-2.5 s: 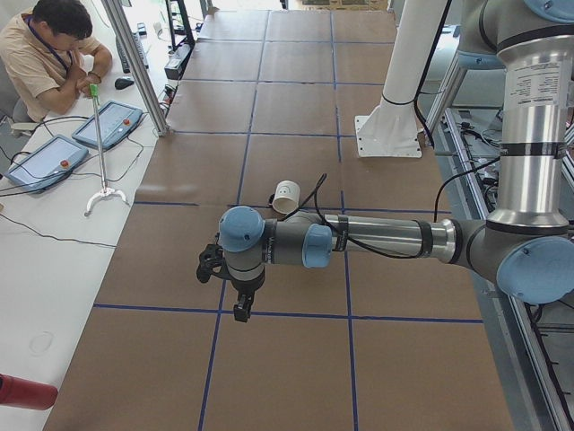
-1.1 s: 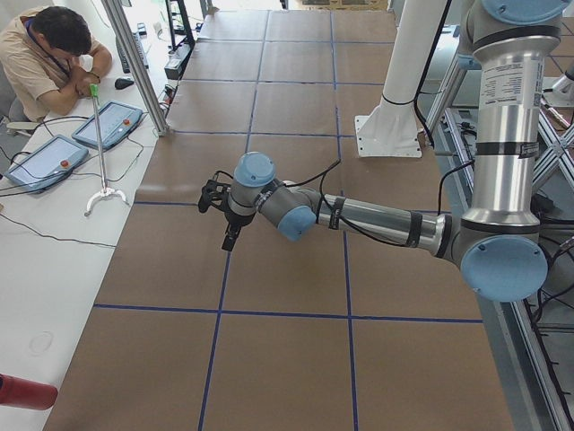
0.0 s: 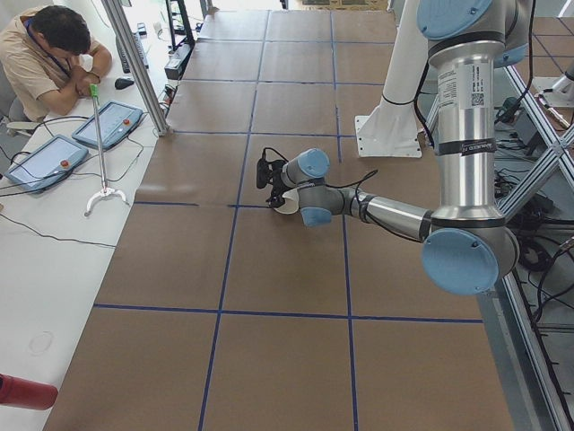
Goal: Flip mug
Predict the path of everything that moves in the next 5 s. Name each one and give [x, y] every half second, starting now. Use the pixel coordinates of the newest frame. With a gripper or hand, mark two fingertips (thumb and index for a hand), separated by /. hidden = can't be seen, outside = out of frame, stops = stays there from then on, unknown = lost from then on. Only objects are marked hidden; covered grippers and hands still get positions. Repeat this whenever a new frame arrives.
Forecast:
white mug with black handle: [285, 197] [285, 197] [285, 197] [286, 195] [285, 189] [283, 172] hidden hidden hidden hidden [287, 127]
black robot gripper: [271, 207]/[274, 204] [277, 213]/[278, 207] [283, 202]/[283, 192] [285, 196]/[285, 188] [286, 188]/[286, 182] [280, 164]/[280, 158] [271, 142]/[271, 137] [270, 129]/[270, 124] [276, 125]/[276, 121] [283, 121]/[283, 118] [275, 132]/[275, 128]
human hand on the left: [72, 62]/[74, 57] [72, 61]/[74, 56] [72, 61]/[74, 56] [72, 61]/[74, 55] [72, 60]/[74, 55] [72, 61]/[74, 55] [72, 59]/[73, 52] [74, 60]/[75, 55] [76, 64]/[79, 62] [78, 69]/[84, 70] [79, 71]/[86, 75]

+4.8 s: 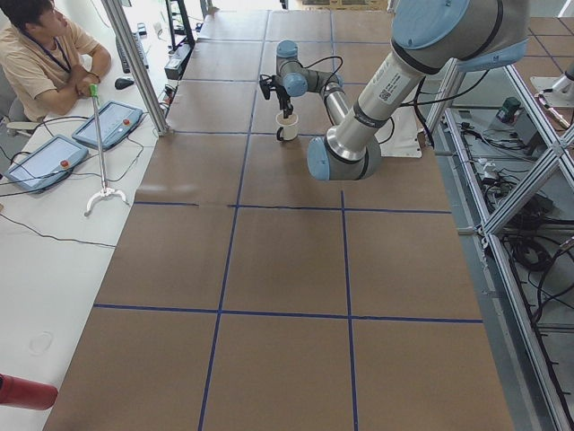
black robot gripper: [287, 119]/[287, 116] [261, 147]/[262, 143] [242, 194]/[244, 191] [237, 277]/[240, 272] [233, 345]/[237, 340] [239, 347]/[241, 341] stops

